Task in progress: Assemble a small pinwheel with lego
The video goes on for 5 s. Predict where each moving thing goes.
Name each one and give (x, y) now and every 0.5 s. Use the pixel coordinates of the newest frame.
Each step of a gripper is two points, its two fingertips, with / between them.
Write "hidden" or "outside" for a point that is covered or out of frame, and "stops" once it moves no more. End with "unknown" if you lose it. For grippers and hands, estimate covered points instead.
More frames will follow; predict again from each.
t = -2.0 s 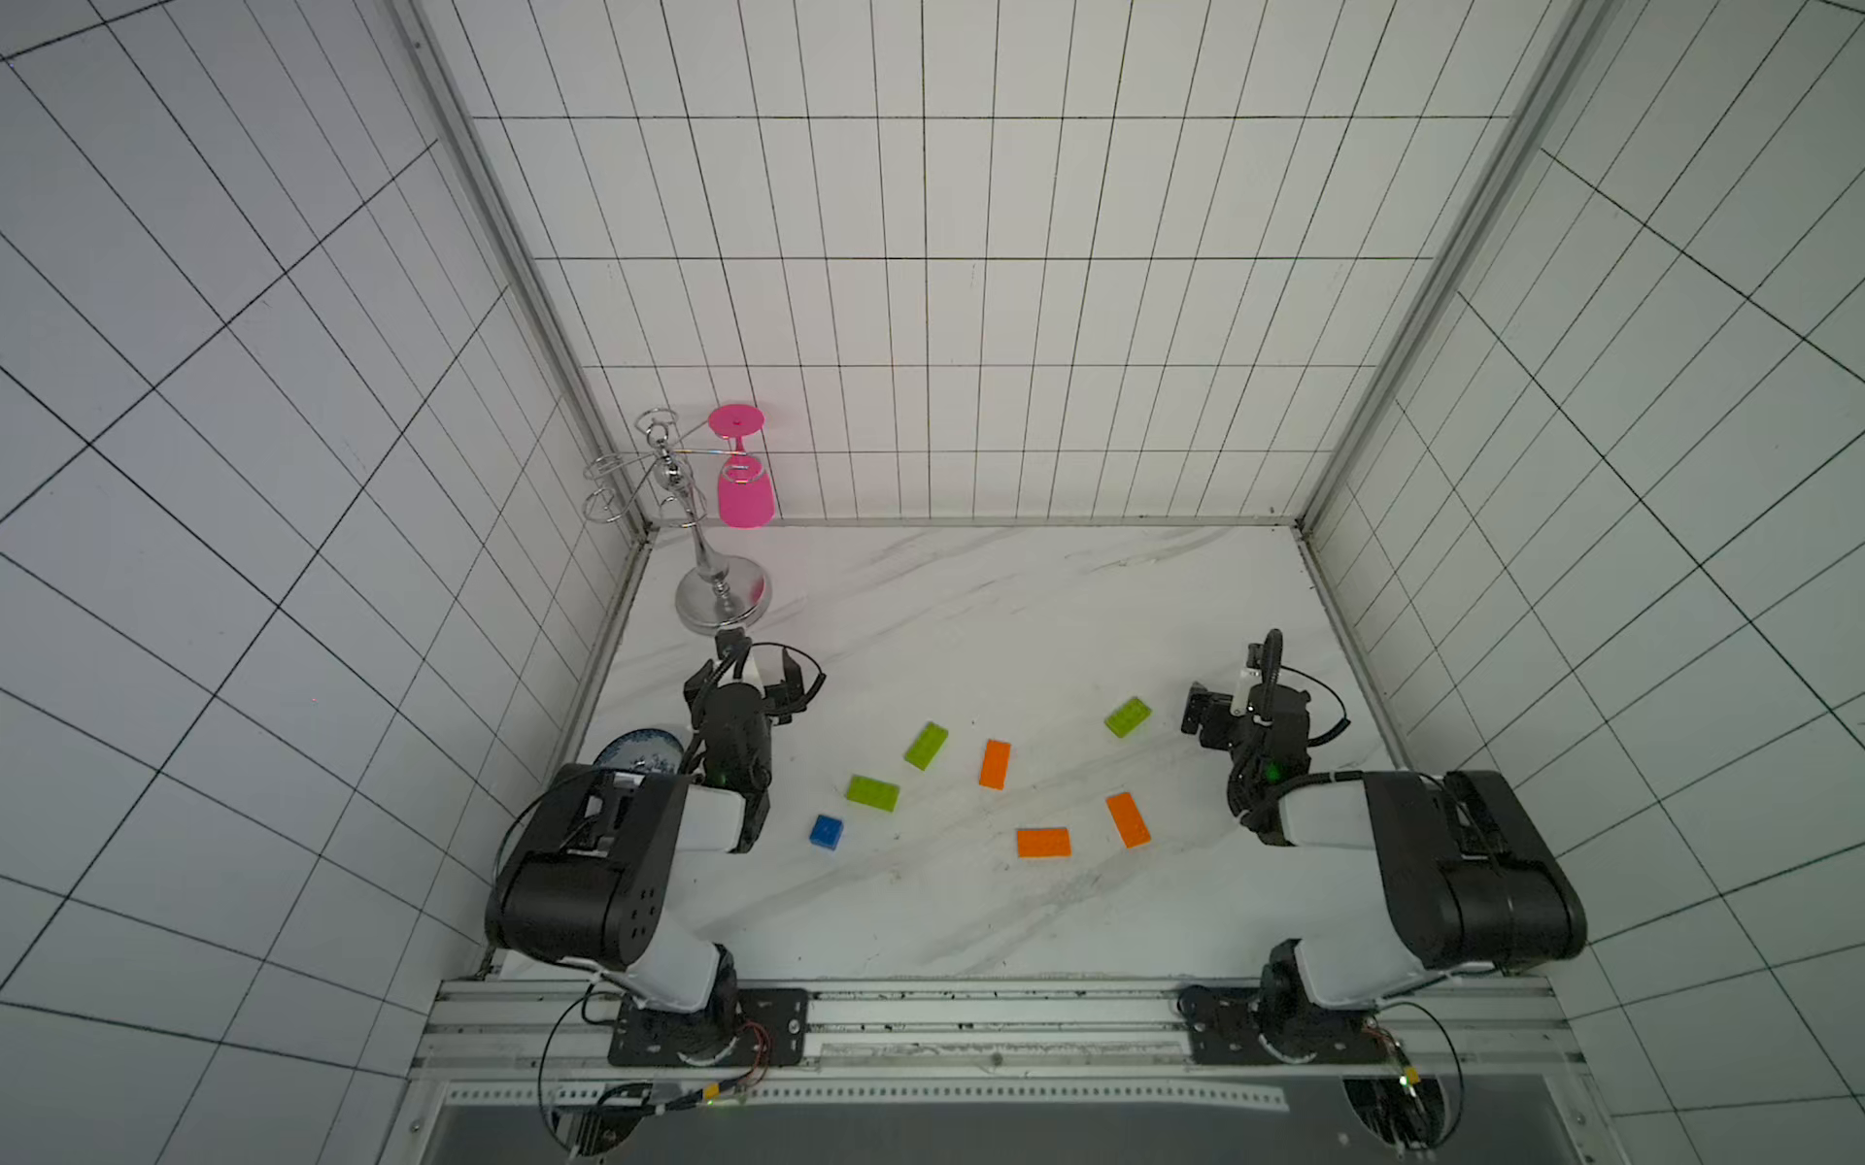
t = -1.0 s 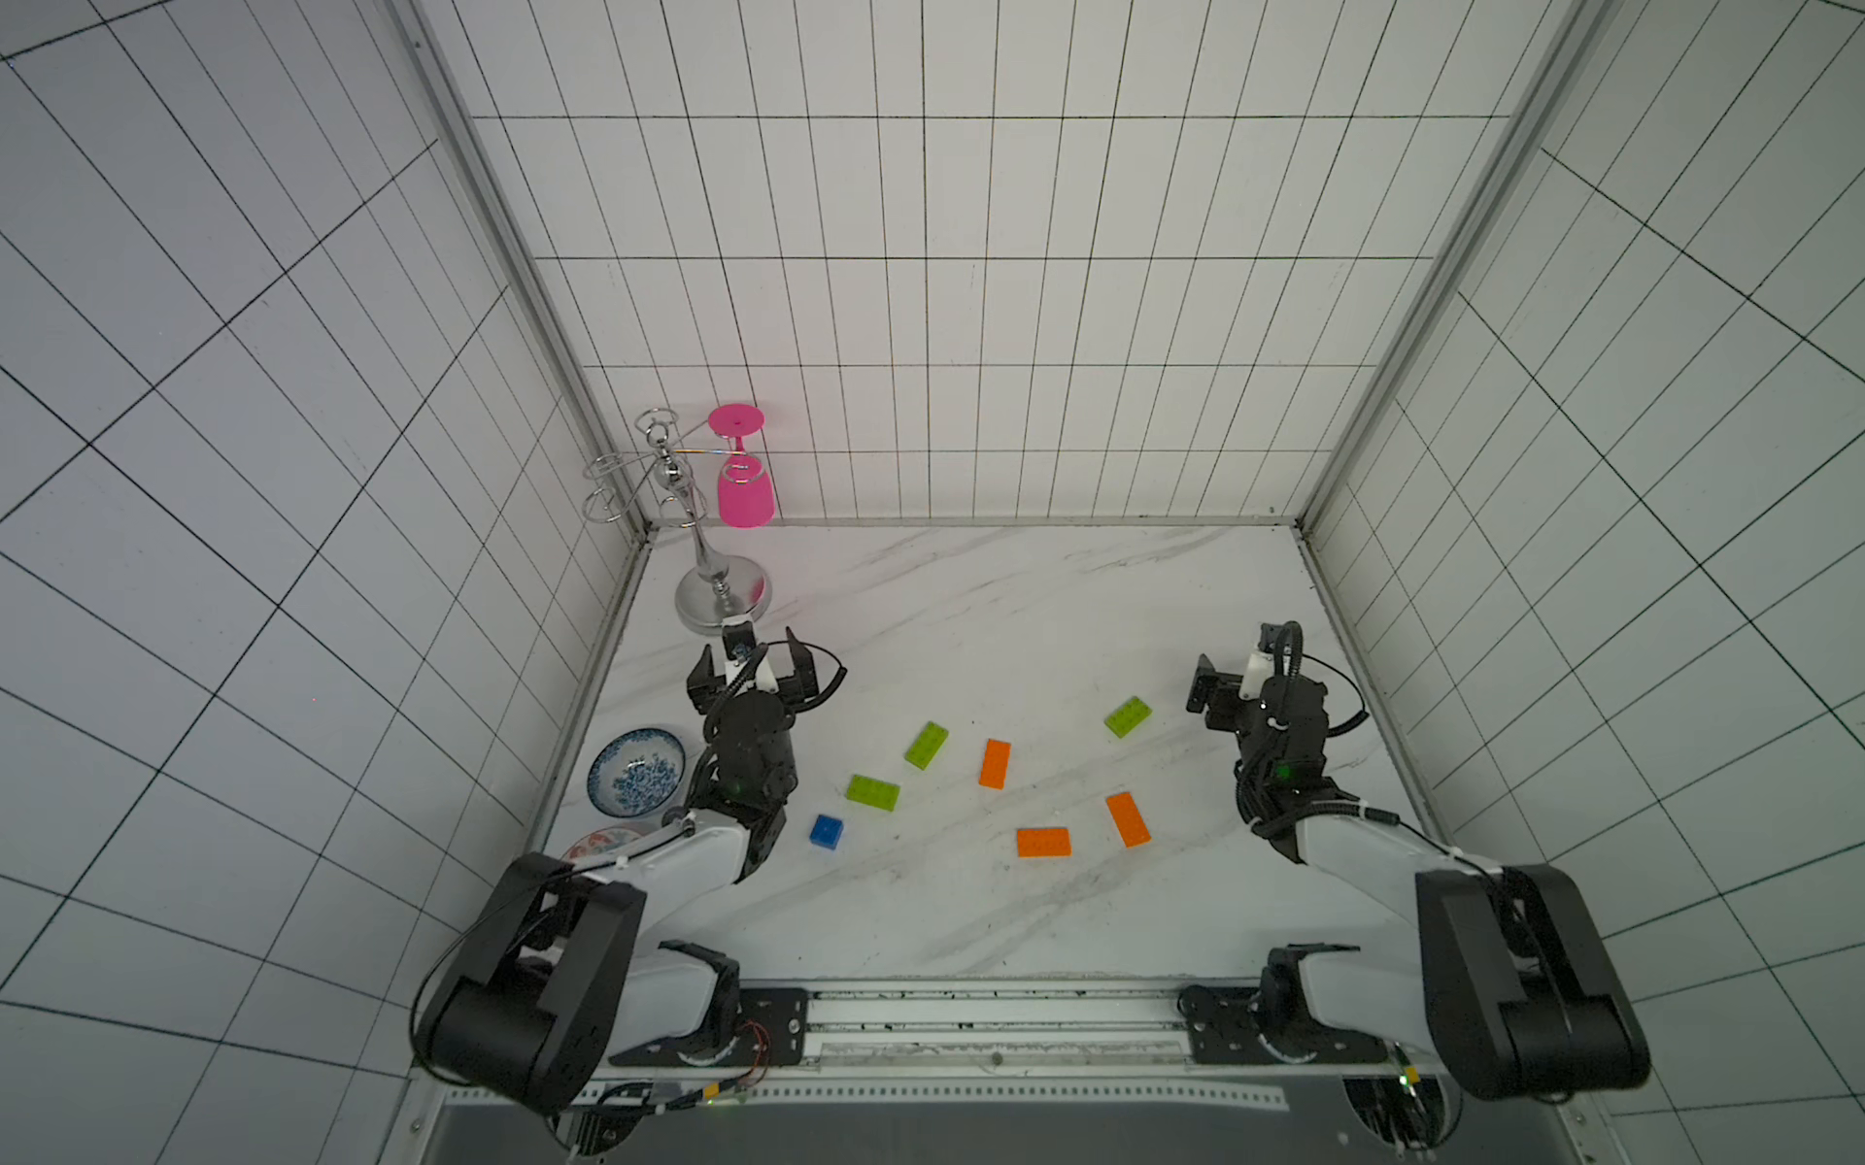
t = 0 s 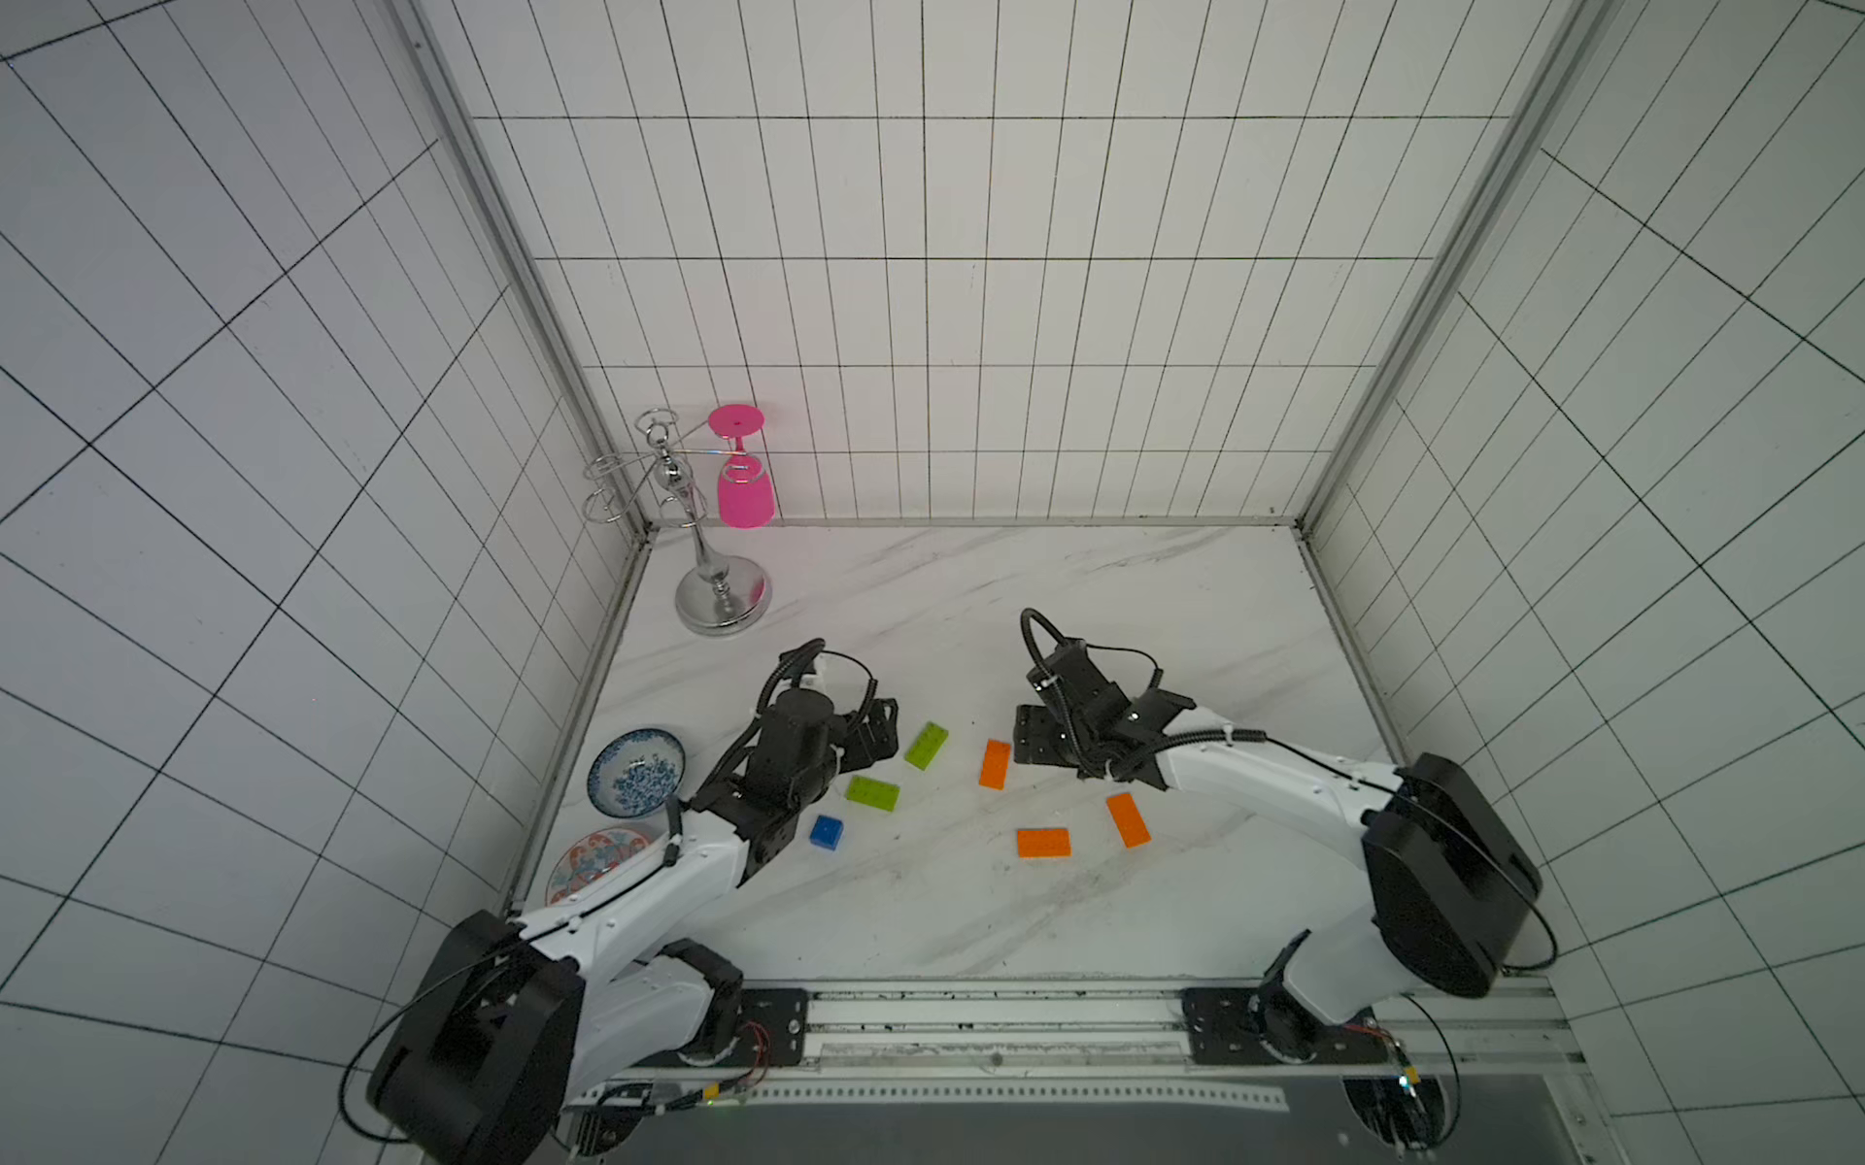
robot's left gripper: (835, 721)/(896, 706) (823, 718)/(879, 700) (816, 721)/(874, 703) (817, 723)/(875, 706) (819, 725)/(876, 709) (843, 723)/(901, 718) (887, 783)/(946, 791) (890, 782)/(950, 790) (890, 786)/(948, 793) (881, 787)/(940, 792) (844, 781)/(903, 777)
robot's right gripper: (1014, 731)/(1066, 737) (970, 750)/(1014, 752) (973, 766)/(1001, 766) (986, 748)/(1005, 743) (978, 736)/(997, 722) (988, 729)/(1029, 703) (1001, 803)/(1050, 784) (992, 820)/(1040, 805) (996, 850)/(1042, 834) (996, 877)/(1036, 856) (1012, 874)/(1034, 860)

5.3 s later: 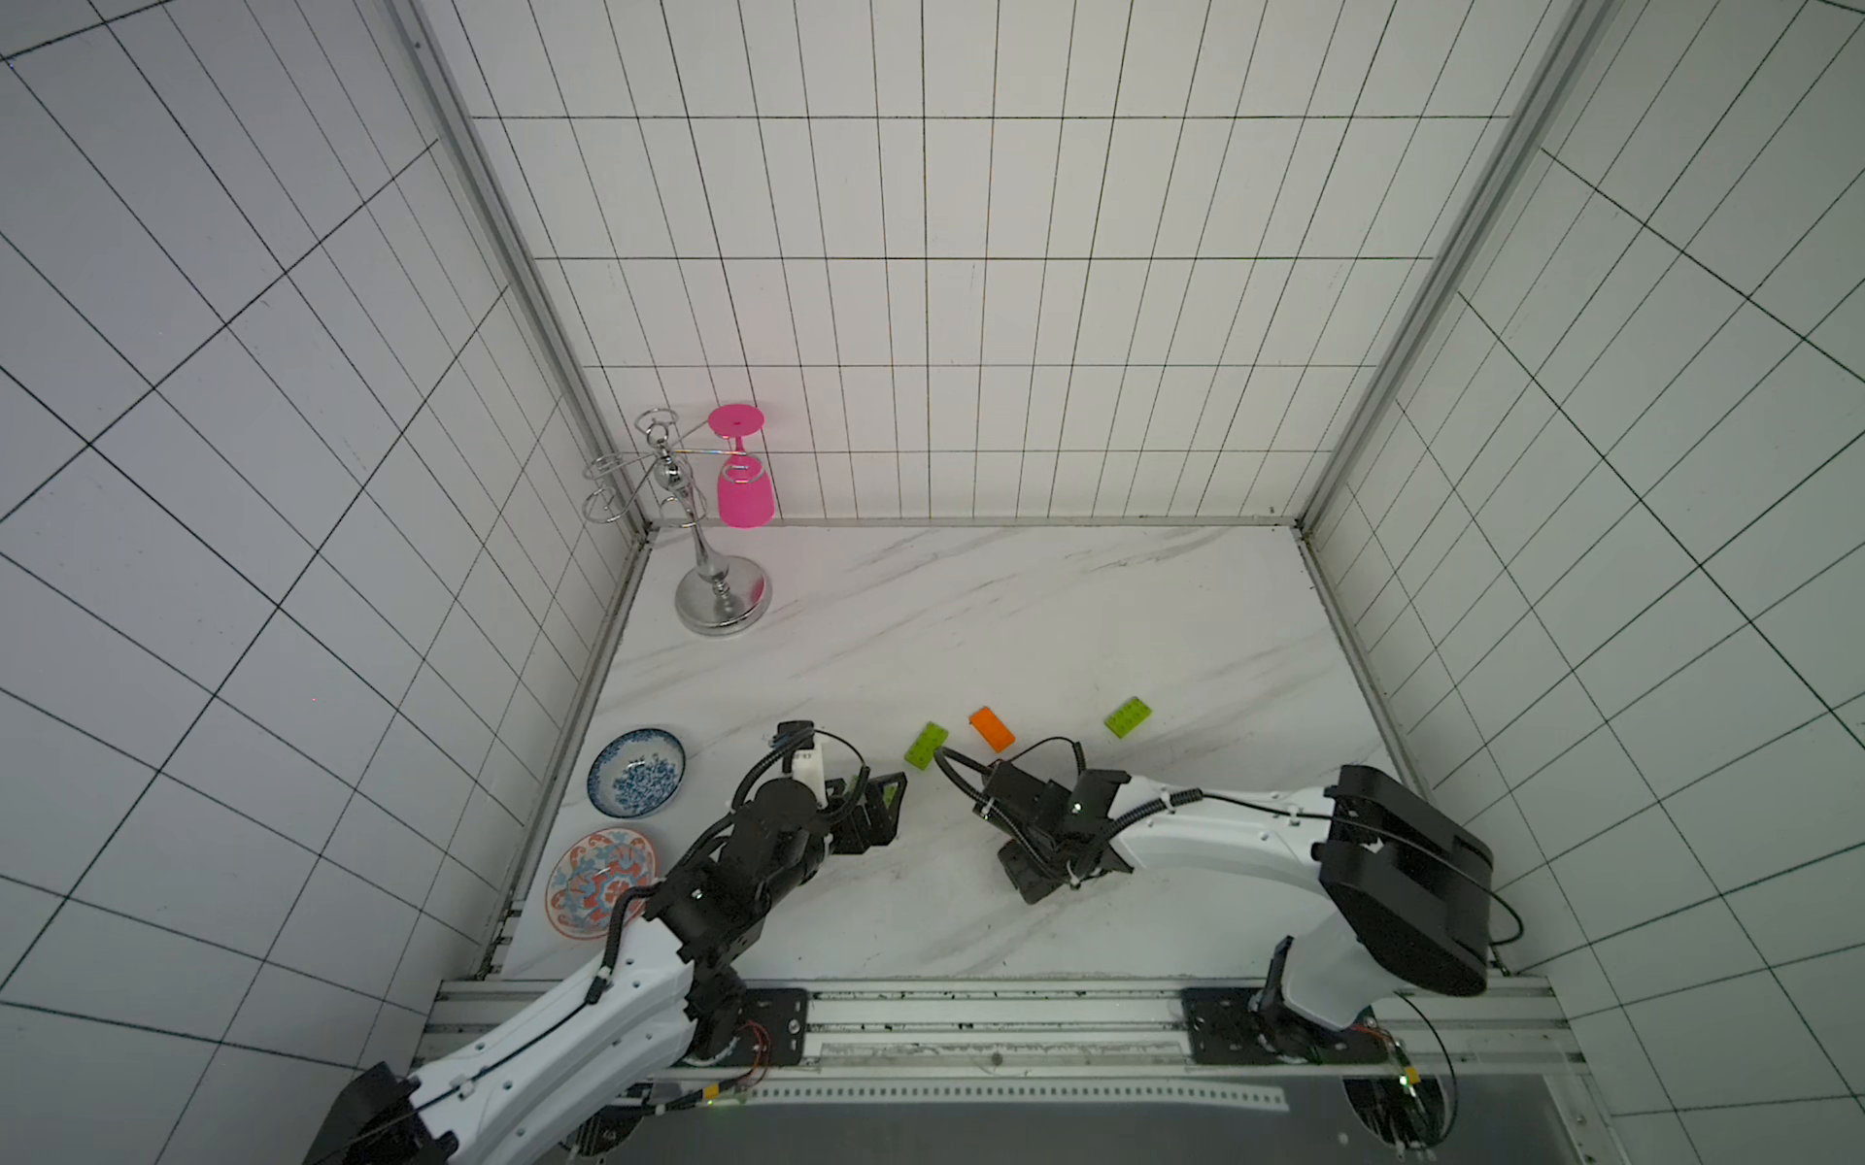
robot's left gripper: (843, 784)/(902, 778) (843, 766)/(901, 756) (843, 734)/(899, 722) stops
robot's right gripper: (1017, 872)/(1035, 860) (1033, 822)/(1050, 812) (1029, 782)/(1044, 771) (1019, 780)/(1034, 769) (1013, 775)/(1029, 765) (1007, 772)/(1025, 759) (994, 770)/(1024, 750) (988, 752)/(1018, 735) (993, 746)/(1014, 733) (987, 749)/(1016, 732) (979, 740)/(1008, 722)

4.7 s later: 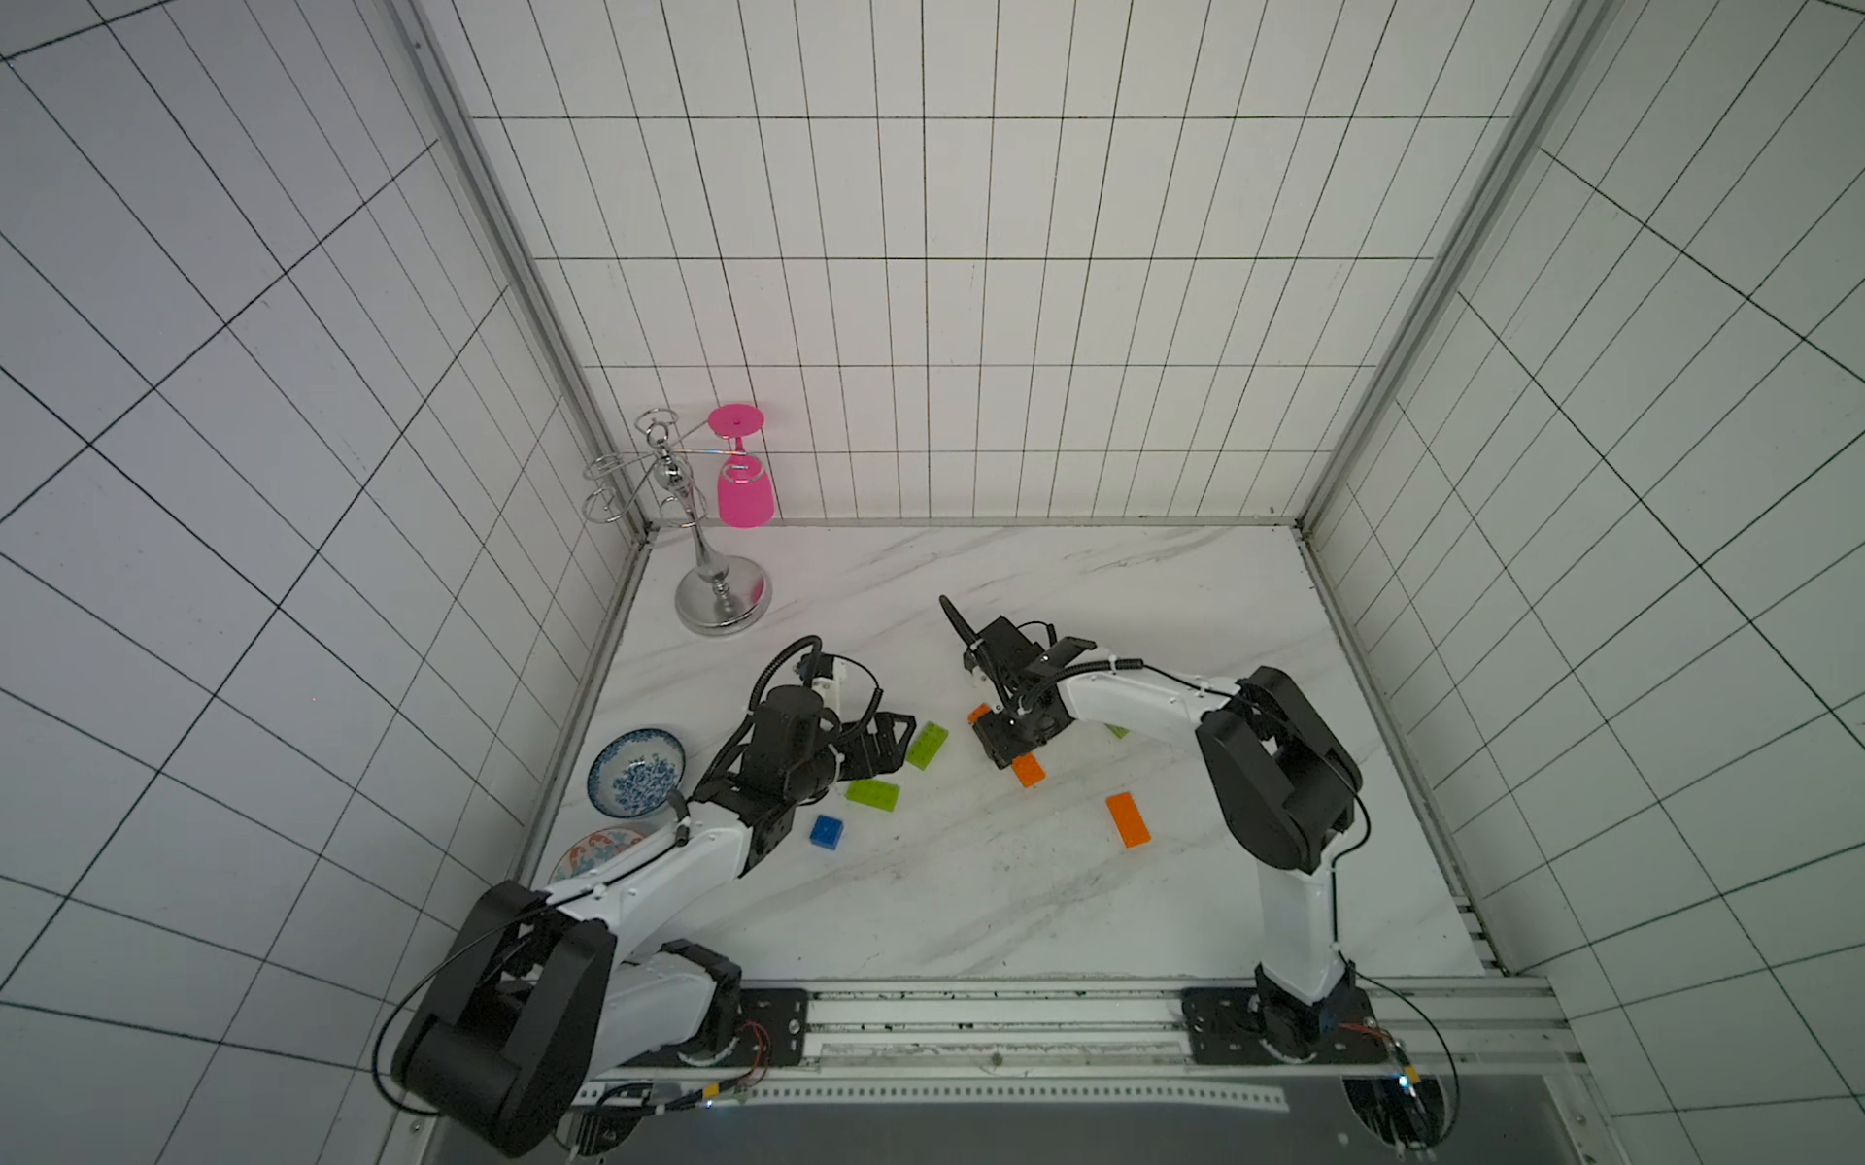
robot's left gripper: (857, 729)/(912, 722) (856, 728)/(912, 722) (855, 730)/(911, 723) (856, 731)/(912, 724) (859, 730)/(914, 724) (860, 728)/(915, 722) (860, 727)/(915, 721) (839, 709)/(897, 707) (955, 768)/(1012, 793) (987, 795)/(1041, 823) (972, 779)/(1029, 802)
robot's right gripper: (986, 749)/(1016, 731) (977, 735)/(1005, 718) (980, 727)/(998, 715) (987, 721)/(1005, 711) (987, 723)/(1005, 713) (985, 729)/(1003, 719) (978, 734)/(1003, 720) (969, 730)/(1011, 710) (1094, 778)/(1133, 772) (1109, 825)/(1152, 824) (1113, 831)/(1142, 829)

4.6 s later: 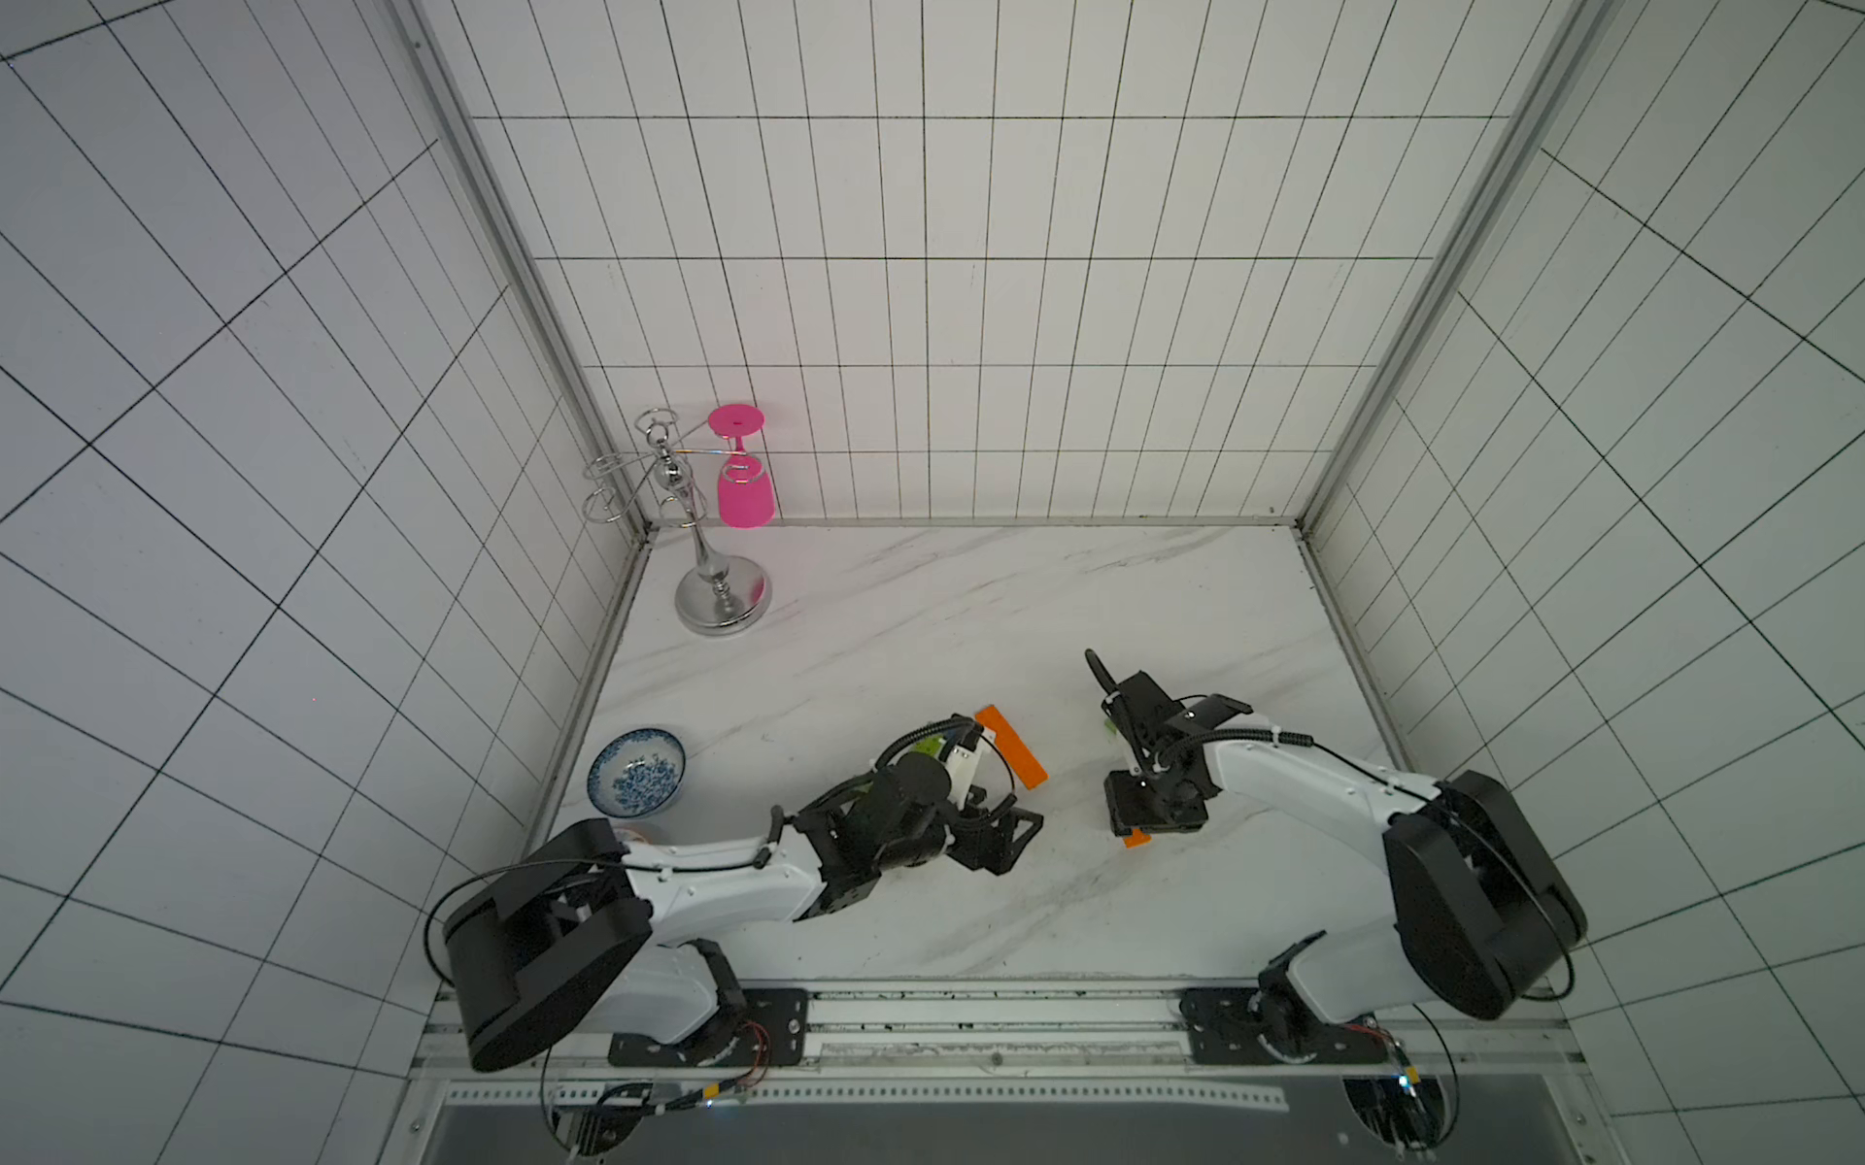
orange lego brick: (1128, 818) (1131, 820) (1134, 821) (1134, 821) (1134, 821) (1132, 821) (1123, 809) (1103, 778) (1054, 732) (1030, 726) (1025, 731)
robot's left gripper: (985, 794)/(1040, 821) (961, 770)/(1017, 790) (946, 760)/(1001, 776) (948, 762)/(1002, 778) (948, 762)/(1002, 778) (948, 762)/(1002, 779) (941, 759)/(995, 773) (930, 754)/(983, 764) (920, 740)/(963, 739) (931, 734)/(966, 726) (931, 725)/(964, 718)
robot's right gripper: (1108, 825)/(1147, 824) (1112, 830)/(1141, 828) (1105, 815)/(1137, 811) (1109, 812)/(1137, 809) (1111, 816)/(1139, 813) (1113, 820)/(1135, 818) (1109, 820)/(1129, 817) (1086, 778)/(1105, 774) (1039, 724)/(1056, 717) (1018, 726)/(1034, 716) (1013, 734)/(1028, 725)

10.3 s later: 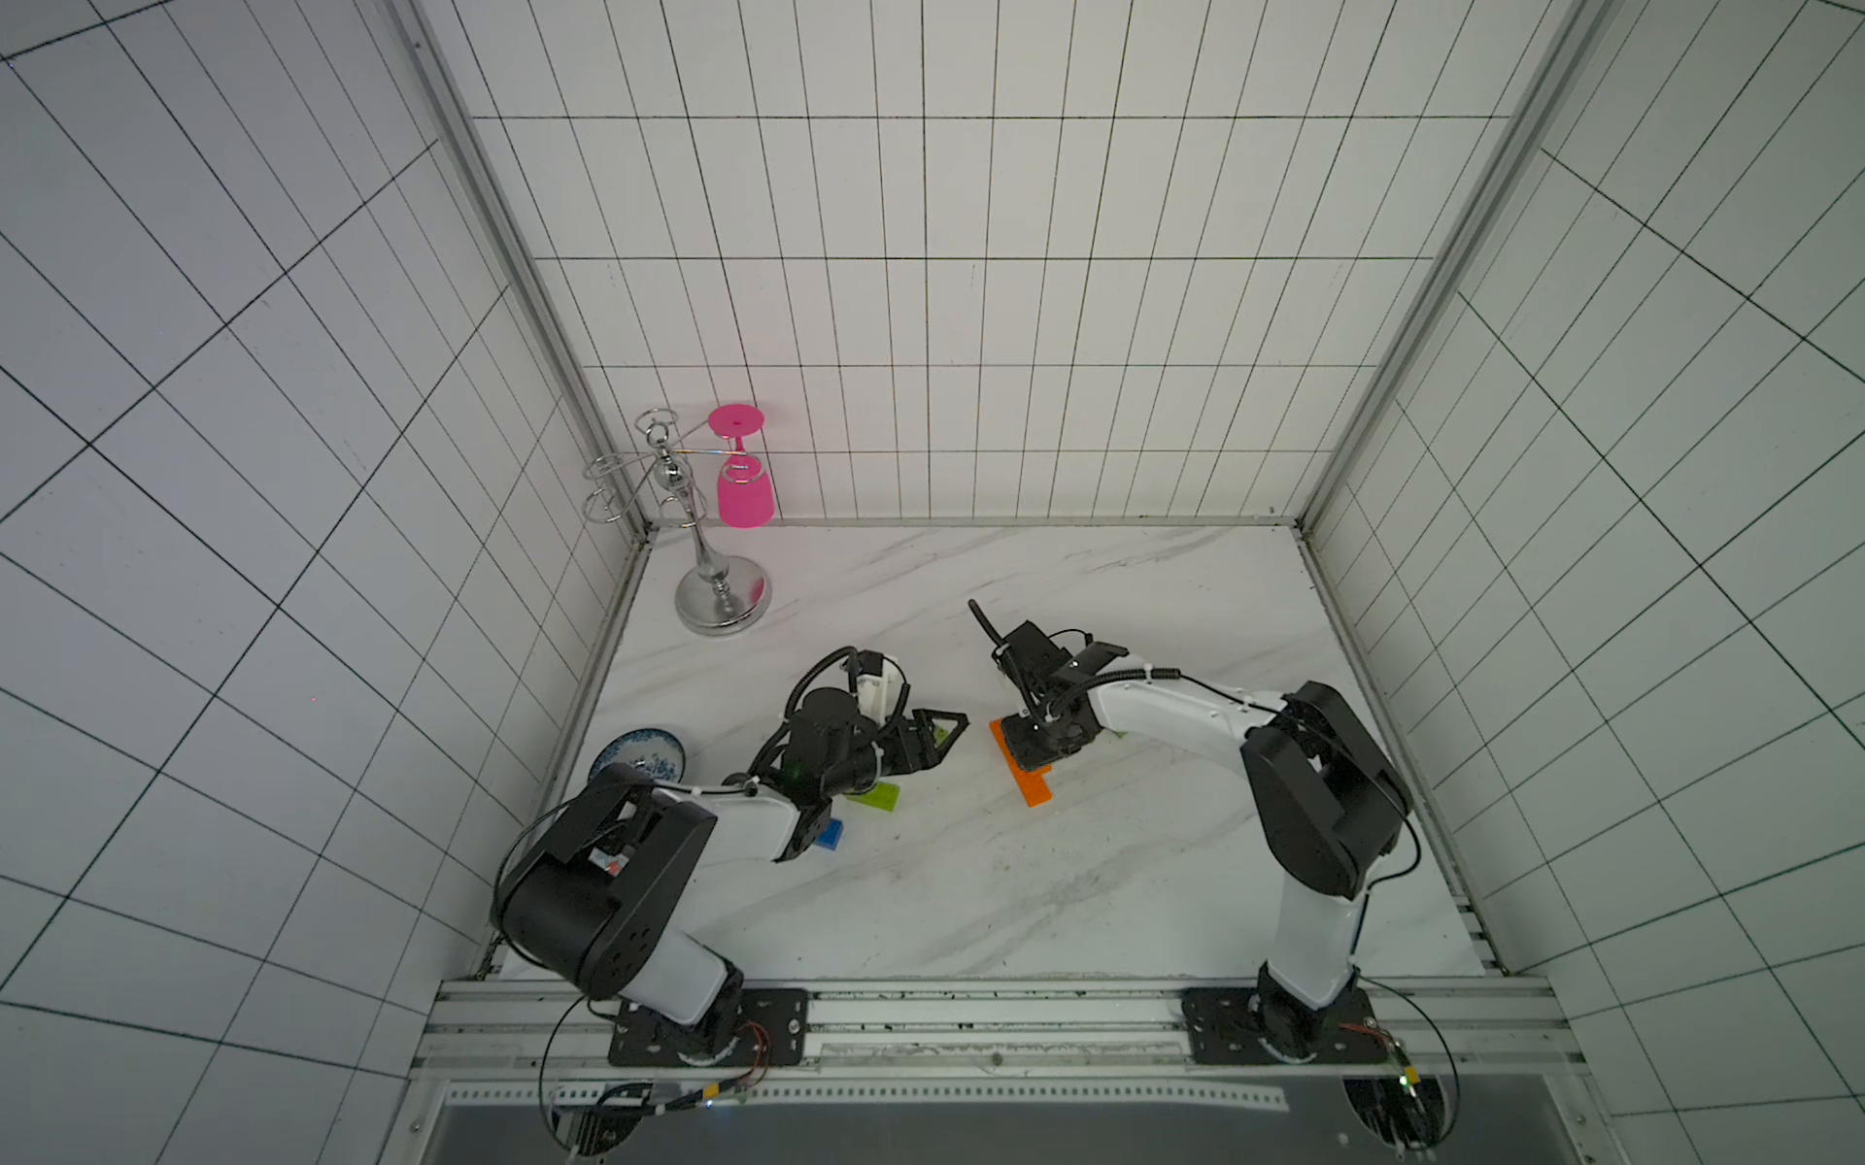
orange lego brick: (1035, 749) (1037, 751) (1061, 755) (1075, 763) (1075, 766) (1075, 766) (1075, 764) (1075, 763) (1079, 767) (1071, 765) (1053, 760)
robot's left gripper: (933, 726)/(965, 720) (933, 726)/(965, 720) (951, 736)/(986, 736) (969, 742)/(1007, 748) (968, 744)/(1007, 749) (969, 744)/(1007, 749) (969, 744)/(1008, 749) (969, 744)/(1008, 749) (957, 741)/(994, 742) stops
robot's right gripper: (1015, 754)/(1032, 748) (1017, 757)/(1035, 750) (1044, 735)/(1062, 731) (1062, 762)/(1080, 758) (1060, 766)/(1088, 760) (1062, 763)/(1085, 758) (1065, 763)/(1084, 759) (1067, 761)/(1081, 758) (1070, 764)/(1084, 761) (1059, 771)/(1073, 767) (1036, 747)/(1050, 743)

